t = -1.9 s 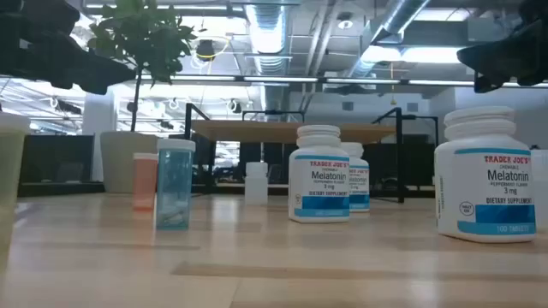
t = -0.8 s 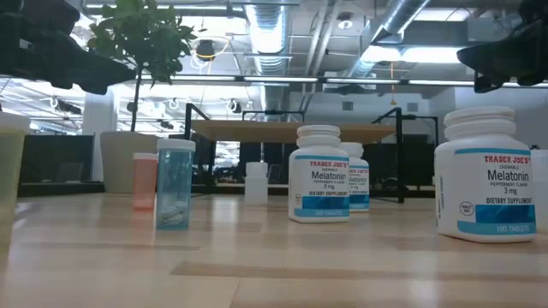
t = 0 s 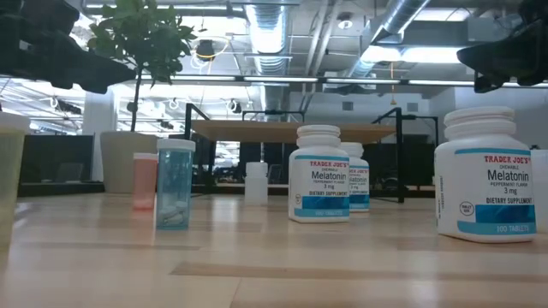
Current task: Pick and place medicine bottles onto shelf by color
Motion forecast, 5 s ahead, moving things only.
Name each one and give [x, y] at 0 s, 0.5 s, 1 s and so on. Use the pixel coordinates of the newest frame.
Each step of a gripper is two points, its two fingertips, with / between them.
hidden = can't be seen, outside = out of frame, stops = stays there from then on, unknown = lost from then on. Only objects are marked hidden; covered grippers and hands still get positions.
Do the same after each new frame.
robot's left gripper: [134, 77]/[127, 74] [131, 76]/[122, 69] [128, 75]/[119, 66] [128, 75]/[119, 66] [136, 74]/[130, 67] [138, 35]/[131, 25] [138, 27]/[133, 17] [140, 32]/[138, 27] [138, 27]/[133, 22] [141, 40]/[133, 27] [142, 39]/[131, 15]
robot's right gripper: [457, 61]/[455, 62] [457, 61]/[455, 62] [457, 61]/[455, 62] [457, 59]/[455, 60] [455, 45]/[453, 46] outside/[454, 13] outside/[454, 10] outside/[454, 11] outside/[454, 12] outside/[454, 12] outside

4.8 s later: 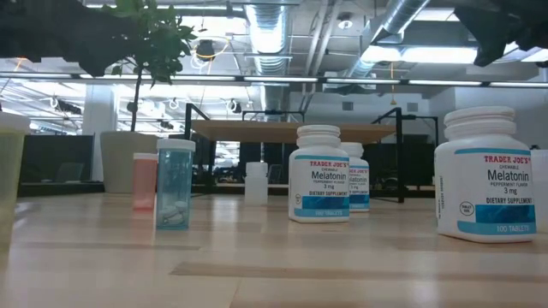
robot's left gripper: [143, 45]/[135, 28] [144, 44]/[134, 22] [145, 42]/[136, 20] [145, 48]/[137, 27] [141, 94]/[132, 86] stops
robot's right gripper: outside/[454, 9] outside [490, 16]/[478, 37] [504, 72]/[487, 85] [503, 55]/[484, 73] [524, 73]/[508, 89] [531, 102]/[512, 110] [532, 136]/[508, 137] [510, 162]/[488, 162] [504, 181]/[479, 178] [491, 178]/[472, 176]

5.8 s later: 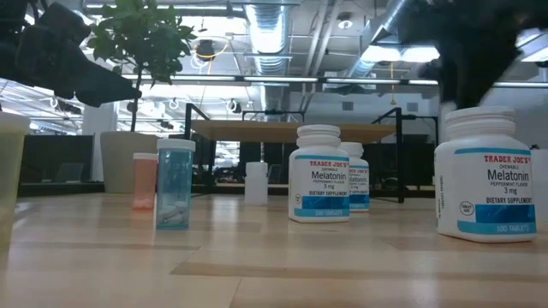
small white pill bottle: [453, 134] [400, 81] [362, 76] [348, 100] [346, 114] [348, 118] stops
robot's right gripper: [461, 117]/[450, 120] [399, 50]/[392, 56] [363, 64]/[360, 66] [343, 89]/[342, 91] [344, 108]/[345, 110] [349, 110]/[349, 113] [347, 109]/[348, 113] [340, 100]/[341, 104] [358, 33]/[357, 48] [440, 20]/[432, 45] [479, 65]/[468, 82]

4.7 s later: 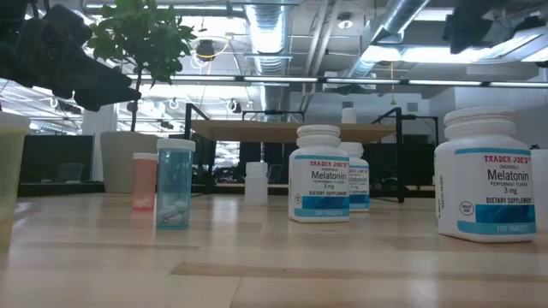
white pill bottle: [537, 191] [537, 191] [537, 191] [537, 191] [537, 191] [523, 190] [519, 190] hidden hidden hidden [441, 98]
robot's right gripper: [463, 30]/[454, 55] [478, 87]/[466, 100] [544, 120]/[511, 137] outside/[546, 182] outside/[532, 173] [535, 158]/[497, 169] [530, 157]/[489, 167] [519, 158]/[480, 167] [506, 203]/[470, 200] [503, 186]/[474, 185] [489, 140]/[471, 141]

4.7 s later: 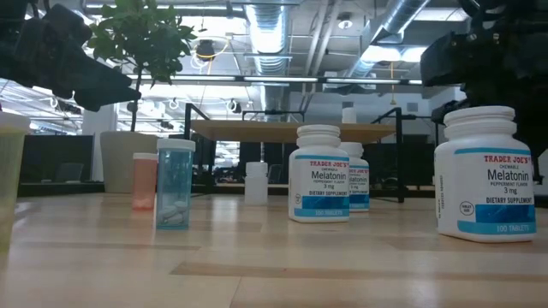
white pill bottle: hidden [441, 98] [379, 97] [358, 104] [357, 112] [355, 115] stops
robot's right gripper: [496, 183]/[475, 183] [441, 93]/[428, 98] [359, 71]/[360, 75] [353, 97]/[357, 99] [354, 111]/[359, 112] [350, 112]/[359, 114] [347, 92]/[357, 95] [387, 59]/[392, 65] [360, 19]/[363, 34] [269, 58]/[274, 69] [257, 122]/[265, 128]

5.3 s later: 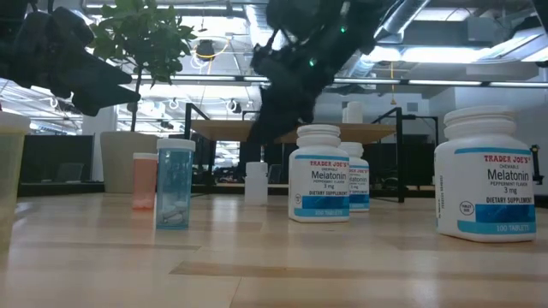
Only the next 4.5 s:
white pill bottle: [256, 183] [256, 183] [256, 183] [256, 183] [256, 183] [255, 183] [255, 183] [254, 183] [242, 183] [233, 183]
robot's right gripper: [252, 142]/[261, 146] [245, 152]/[254, 154] [251, 157]/[259, 156] [256, 163]/[263, 163] [255, 163]/[261, 161] [256, 164]/[261, 163] [257, 164]/[260, 163] [255, 170]/[257, 169] [249, 174]/[251, 172] [239, 168]/[244, 167]

